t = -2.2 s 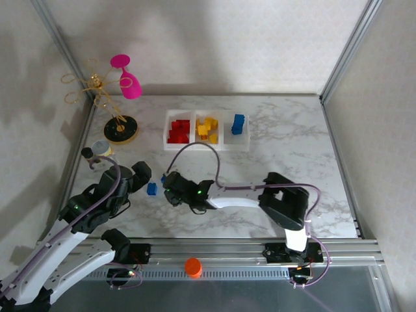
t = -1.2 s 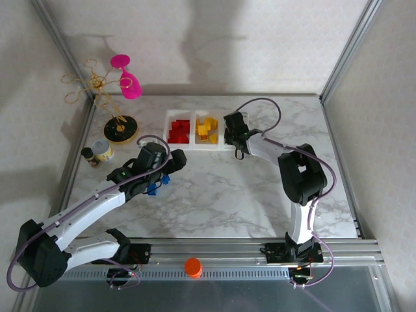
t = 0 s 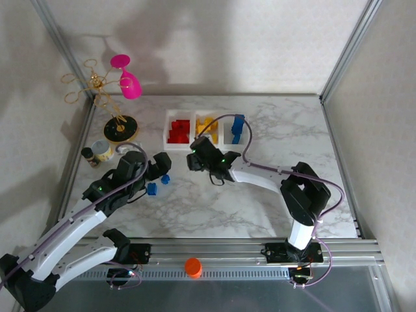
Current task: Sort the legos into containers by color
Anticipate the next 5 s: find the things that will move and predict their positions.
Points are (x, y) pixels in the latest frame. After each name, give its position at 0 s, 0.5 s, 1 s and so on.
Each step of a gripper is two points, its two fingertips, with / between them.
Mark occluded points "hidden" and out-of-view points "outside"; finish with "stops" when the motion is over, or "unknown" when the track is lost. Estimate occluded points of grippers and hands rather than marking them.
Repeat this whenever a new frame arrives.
small blue lego brick: (165, 179) hidden hidden hidden hidden hidden hidden hidden (242, 141) stops
robot's left gripper: (143, 167)/(165, 157) (128, 178)/(149, 166) (127, 179)/(148, 166) (127, 179)/(148, 166) (134, 176)/(155, 164) (154, 165)/(174, 155) (168, 159)/(189, 150) (168, 157)/(189, 149) (157, 156)/(178, 147) (134, 166)/(156, 155) (124, 173)/(145, 160)
robot's right gripper: (192, 159)/(205, 157) (165, 182)/(180, 176) (161, 182)/(174, 174) (164, 176)/(171, 172) (180, 160)/(186, 157) (227, 136)/(234, 136) (236, 130)/(242, 130) (234, 128)/(244, 129) (217, 131)/(230, 131) (171, 173)/(186, 169) (145, 188)/(161, 182)

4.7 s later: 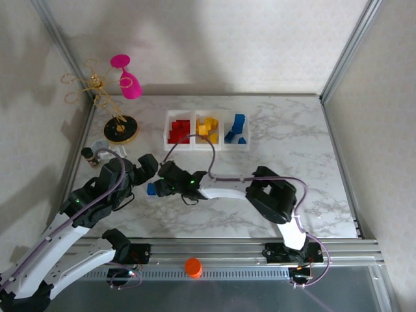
square blue lego brick: (151, 189) hidden hidden hidden hidden hidden hidden hidden (235, 135) stops
robot's left gripper: (130, 170)/(151, 158) (122, 174)/(143, 160) (122, 175)/(143, 161) (122, 175)/(143, 161) (122, 175)/(143, 161) (123, 175)/(143, 161) (142, 166)/(163, 155) (157, 158)/(177, 149) (144, 150)/(165, 139) (96, 166)/(117, 151) (104, 159)/(125, 149)
robot's right gripper: (158, 186)/(174, 180) (145, 186)/(161, 181) (152, 184)/(164, 180) (161, 188)/(174, 183) (161, 188)/(172, 185) (168, 186)/(174, 184) (214, 145)/(221, 146) (232, 129)/(241, 130) (242, 114)/(265, 119) (290, 159)/(311, 169) (283, 152)/(305, 157)

